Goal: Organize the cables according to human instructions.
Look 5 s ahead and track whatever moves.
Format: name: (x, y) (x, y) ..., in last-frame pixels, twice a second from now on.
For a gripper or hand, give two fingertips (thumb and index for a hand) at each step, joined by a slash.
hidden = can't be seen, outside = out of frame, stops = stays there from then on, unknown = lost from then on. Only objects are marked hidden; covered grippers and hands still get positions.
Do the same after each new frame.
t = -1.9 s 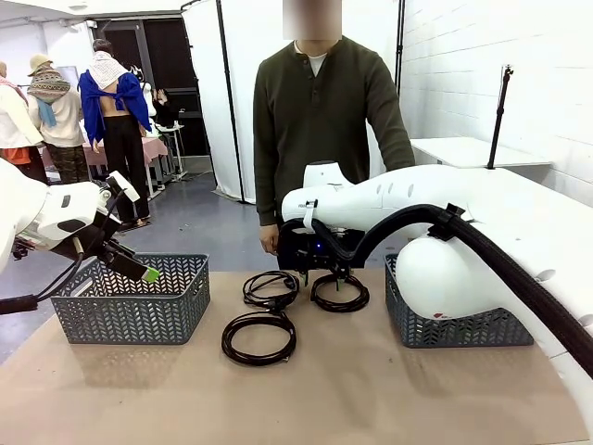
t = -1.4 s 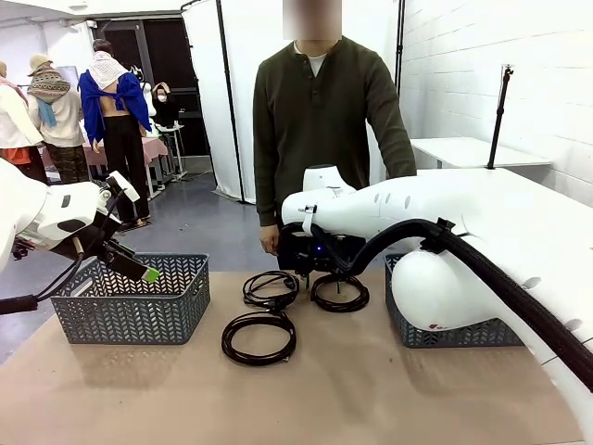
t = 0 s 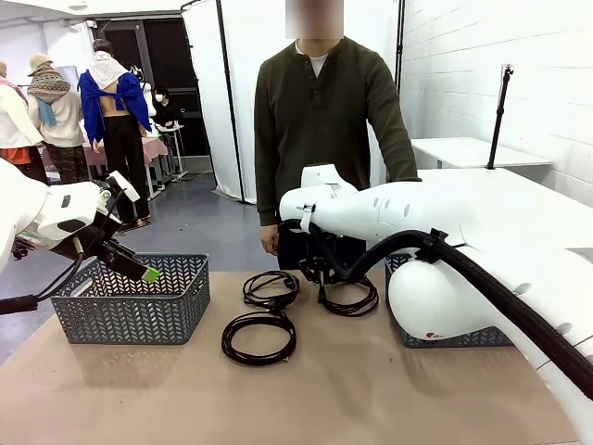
small coiled black cable: (348, 296) (353, 279) (358, 261) (363, 248) (367, 251) (370, 249) (372, 243) (373, 242) (373, 239) (377, 227) (393, 214)
hand on the right: outside outside outside (379, 245)/(389, 251) (371, 244)/(376, 250) (367, 244)/(368, 250) stops
robot's right gripper: (324, 295)/(320, 295) (322, 284)/(319, 284) (332, 256)/(328, 256) (350, 244)/(347, 245) (351, 252)/(348, 252) (353, 252)/(351, 252) (358, 249)/(356, 250) (359, 252)/(358, 253) (358, 251)/(357, 252) (362, 235)/(362, 236) (390, 227)/(390, 229)

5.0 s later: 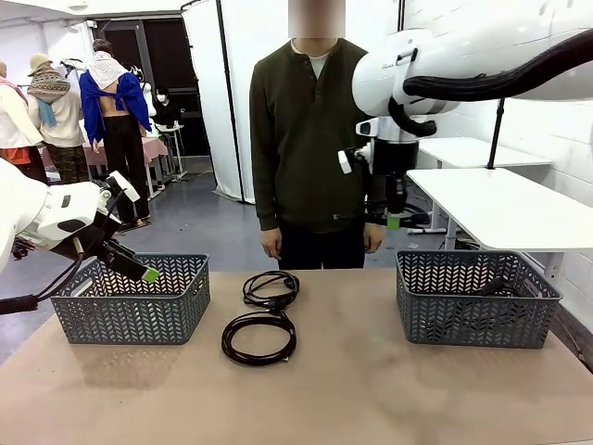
small coiled black cable: (393, 214) (429, 221) (460, 234) (464, 237) (464, 240) (463, 253) (464, 272) (465, 311) stops
robot's right gripper: (390, 227)/(390, 229) (435, 235)/(436, 237) (469, 249)/(470, 251) (474, 254)/(476, 256) (473, 255)/(475, 257) (472, 269)/(474, 271) (471, 278)/(473, 281) (459, 269)/(466, 282) (457, 258)/(468, 275) stops

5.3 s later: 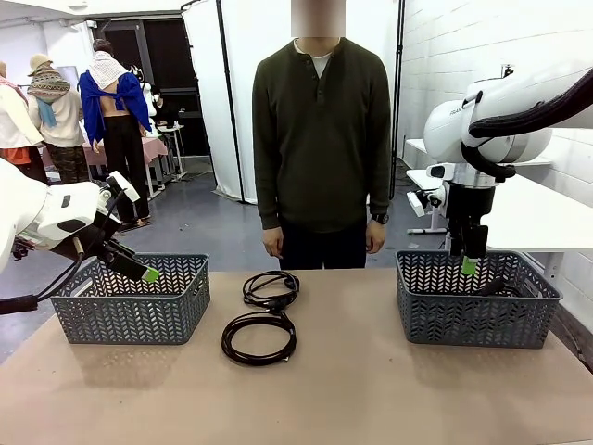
hand on the left: (281, 253)/(282, 258) (281, 253)/(282, 258) (280, 253)/(281, 258) (280, 253)/(281, 258) (283, 253)/(284, 258) (286, 252)/(288, 258) (288, 251)/(290, 256) (290, 249)/(291, 254) (292, 247)/(293, 252) (284, 250)/(284, 255) (278, 253)/(279, 257)
hand on the right: (368, 248)/(368, 252) (368, 248)/(368, 252) (367, 248)/(367, 252) (367, 247)/(367, 251) (388, 245)/(394, 250) (409, 244)/(420, 250) (420, 244)/(435, 250) (422, 245)/(442, 250) (425, 247)/(449, 250) (425, 245)/(448, 250) (425, 241)/(447, 250)
robot's right gripper: (456, 257)/(468, 275) (455, 245)/(464, 263) (439, 230)/(436, 249) (406, 235)/(393, 258) (394, 252)/(382, 276) (394, 252)/(382, 277) (394, 252)/(382, 277) (394, 252)/(382, 277) (394, 252)/(382, 277) (389, 254)/(374, 278) (362, 263)/(332, 279)

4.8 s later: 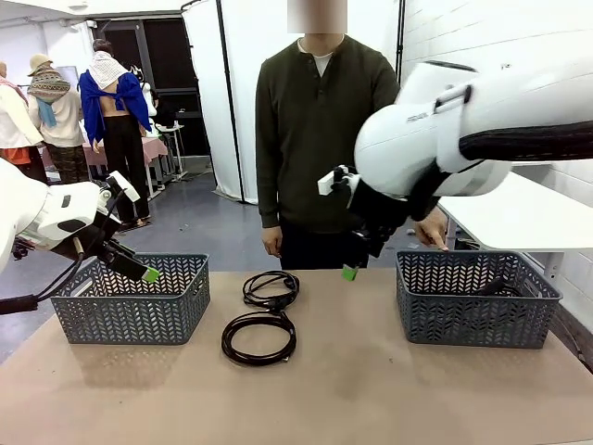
robot's right gripper: (373, 257)/(349, 277) (346, 277)/(310, 289) (330, 298)/(293, 308) (330, 297)/(293, 308) (329, 298)/(292, 308) (324, 309)/(286, 317) (316, 320)/(279, 329) (315, 323)/(280, 332) (312, 323)/(277, 332) (312, 328)/(277, 338) (302, 332)/(280, 338)

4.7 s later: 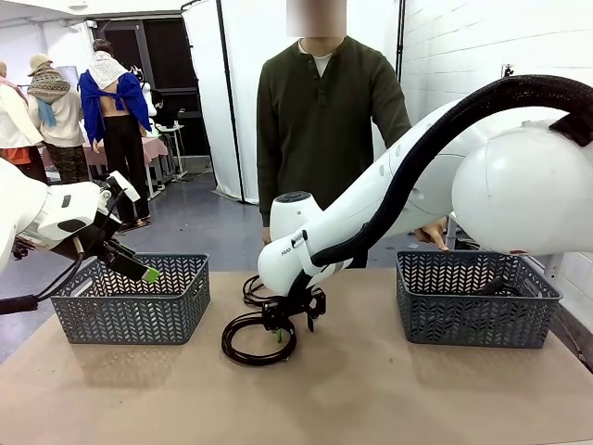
large coiled black cable: (259, 338) (261, 338) (263, 338) (270, 333) (298, 308) (339, 298) (359, 286) (378, 273) (432, 245) (446, 244) (453, 251)
hand on the right: (424, 239)/(448, 250) (424, 239)/(448, 250) (424, 239)/(448, 250) (416, 241)/(436, 251) (381, 246)/(387, 252) (366, 243)/(367, 248) stops
robot's right gripper: (310, 330)/(277, 339) (296, 334)/(282, 338) (293, 336)/(288, 338) (299, 318)/(295, 320) (315, 283)/(313, 286) (338, 272)/(337, 275) (337, 273)/(337, 275) (374, 250)/(374, 253) (422, 224)/(423, 227) (436, 226)/(437, 228) (445, 233)/(445, 235)

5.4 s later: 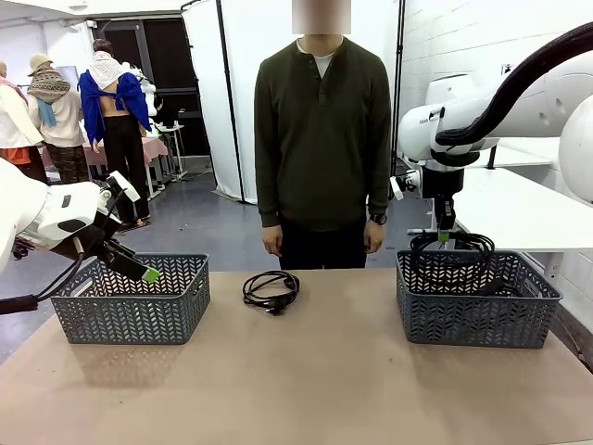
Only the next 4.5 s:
large coiled black cable: (451, 260) (444, 273) (443, 286) stops
robot's right gripper: (443, 239)/(444, 242) (439, 239)/(440, 245) (436, 229)/(439, 243) (432, 231)/(435, 247) (435, 227)/(438, 243) (435, 227)/(437, 243) (438, 216)/(435, 231) (424, 219)/(412, 235) (397, 240)/(384, 259) (386, 253)/(376, 274)

